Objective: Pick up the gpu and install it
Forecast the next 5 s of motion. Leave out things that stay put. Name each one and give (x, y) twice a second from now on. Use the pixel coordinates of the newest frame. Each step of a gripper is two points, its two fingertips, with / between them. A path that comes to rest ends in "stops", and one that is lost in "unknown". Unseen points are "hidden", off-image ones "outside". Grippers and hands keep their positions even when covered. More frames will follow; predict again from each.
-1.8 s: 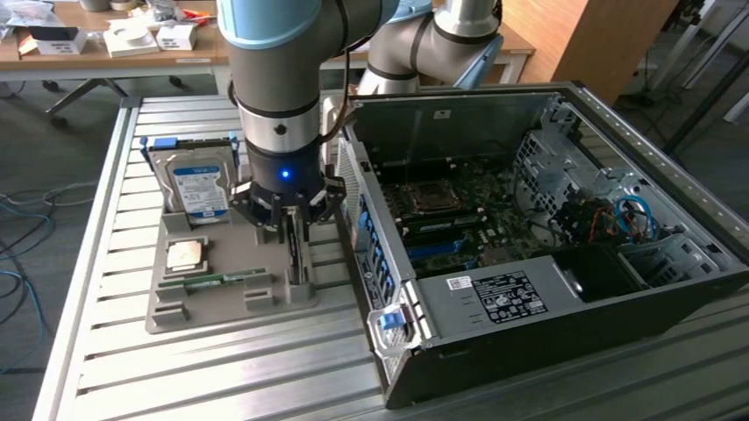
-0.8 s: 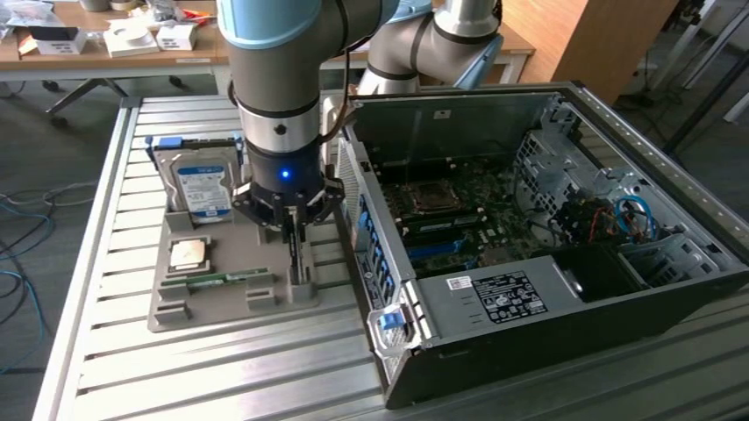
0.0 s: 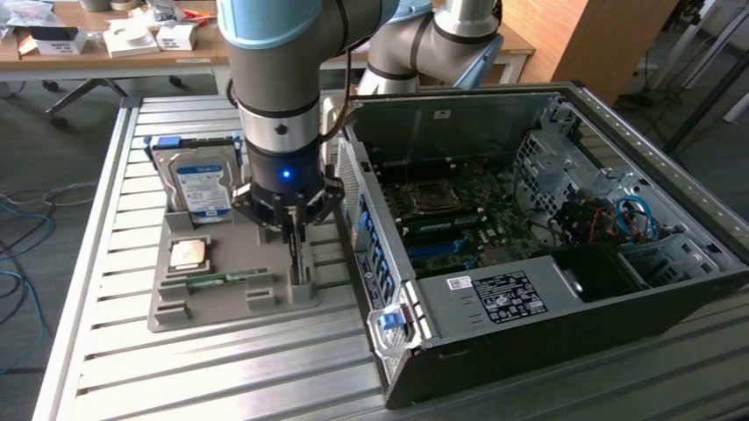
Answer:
graphics card: (294, 240) (294, 237) (294, 235) (294, 233) (293, 228) (292, 220) (291, 211) (291, 198) (290, 185) (289, 171) (289, 156)
gripper: (300, 238)/(288, 240) (300, 238)/(287, 240) (300, 238)/(287, 239) (300, 233)/(287, 235) (300, 227)/(286, 229) (299, 219)/(286, 221) (299, 208)/(285, 210) (298, 195)/(283, 197) (297, 182)/(282, 184) (296, 168)/(281, 169) (295, 152)/(279, 153)

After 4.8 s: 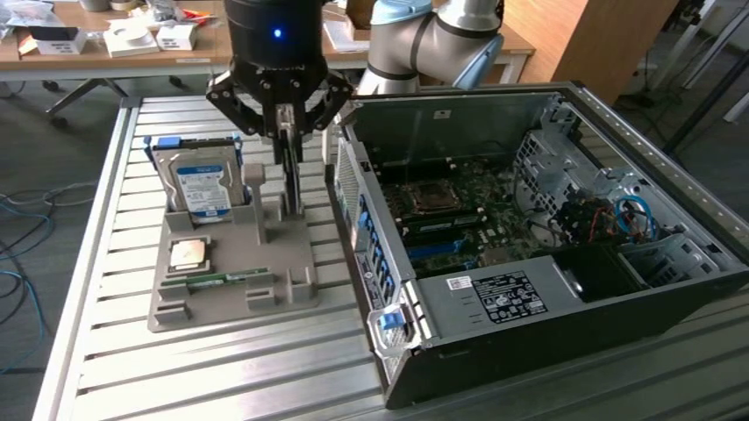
graphics card: (289, 163) (288, 147) (288, 134) (287, 123) (287, 117) (290, 113) (299, 113) (307, 113) (316, 112) (327, 112) (345, 111)
gripper: (296, 159)/(280, 160) (295, 142)/(279, 143) (294, 127)/(277, 128) (294, 117)/(276, 118) (293, 110)/(276, 111) (293, 108)/(275, 109) (296, 108)/(278, 109) (304, 107)/(287, 108) (316, 106)/(299, 107) (331, 105)/(314, 106) (348, 104)/(331, 105)

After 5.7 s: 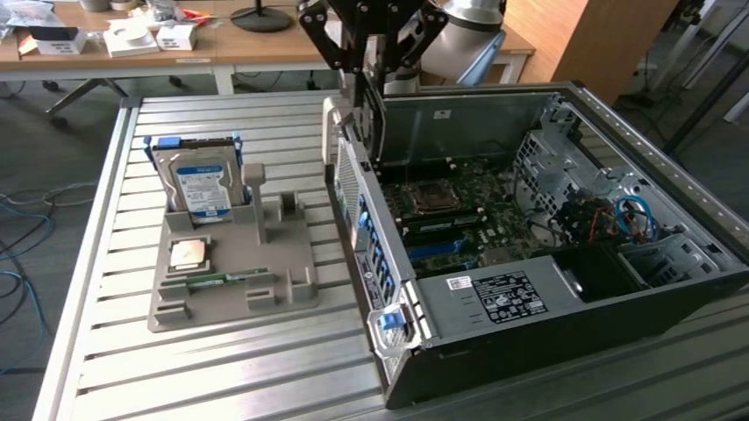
graphics card: (370, 109) (387, 107) (404, 106) (420, 105) (432, 104) (444, 103) (455, 102) (467, 101) (475, 100) (483, 99) (491, 98)
gripper: (373, 102)/(357, 103) (390, 101)/(375, 101) (407, 99)/(392, 100) (423, 98)/(408, 99) (436, 97)/(421, 98) (447, 97)/(433, 97) (458, 96)/(443, 96) (466, 95)/(452, 96) (474, 95)/(460, 95) (482, 94)/(469, 95) (493, 93)/(480, 94)

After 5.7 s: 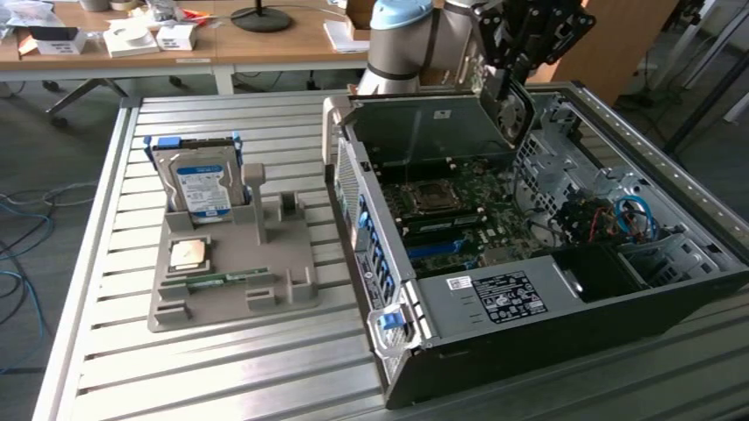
graphics card: (502, 97) (513, 95) (524, 93) (533, 93) (538, 92) (540, 92) (540, 93) (538, 97) (536, 100) (534, 104) (532, 107)
gripper: (509, 92)/(496, 93) (521, 91)/(508, 92) (533, 90)/(521, 91) (544, 89)/(531, 90) (545, 89)/(532, 90) (547, 89)/(535, 90) (548, 89)/(536, 90) (548, 91)/(535, 92) (545, 97)/(533, 97) (542, 103)/(530, 103) (540, 108)/(528, 109)

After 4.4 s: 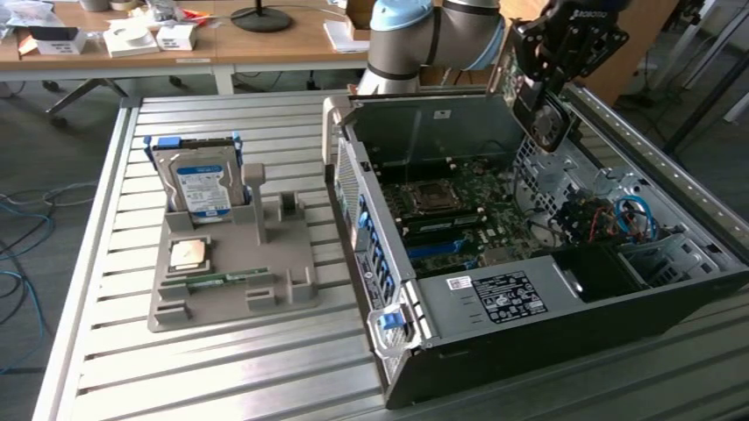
graphics card: (535, 103) (533, 106) (531, 109) (529, 113) (527, 116) (525, 119) (524, 123) (522, 126) stops
gripper: (543, 101)/(531, 102) (540, 107)/(528, 108) (538, 112)/(526, 113) (537, 114)/(526, 115) (538, 115)/(526, 116) (539, 116)/(527, 117) (536, 121)/(525, 122) (534, 126)/(523, 127) stops

